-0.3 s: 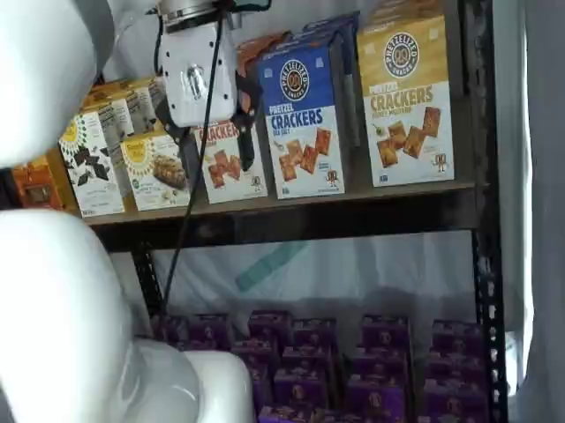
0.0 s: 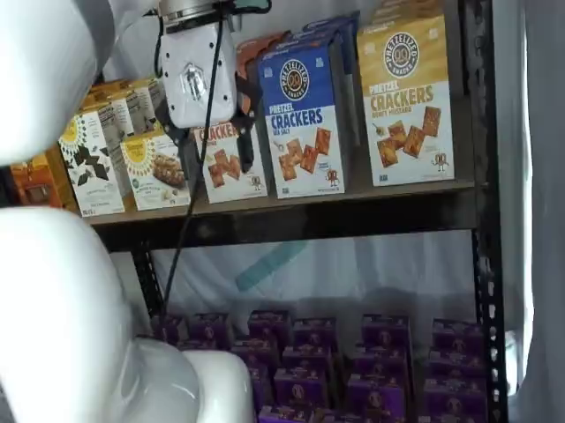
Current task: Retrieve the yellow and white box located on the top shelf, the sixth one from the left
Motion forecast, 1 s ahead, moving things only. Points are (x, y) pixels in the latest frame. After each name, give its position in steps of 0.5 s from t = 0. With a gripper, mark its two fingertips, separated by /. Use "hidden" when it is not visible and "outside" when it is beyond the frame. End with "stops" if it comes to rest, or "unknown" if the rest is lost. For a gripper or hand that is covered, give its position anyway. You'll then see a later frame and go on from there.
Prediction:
gripper: (194, 173)/(245, 169) (228, 161)/(279, 150) (275, 126)/(327, 113)

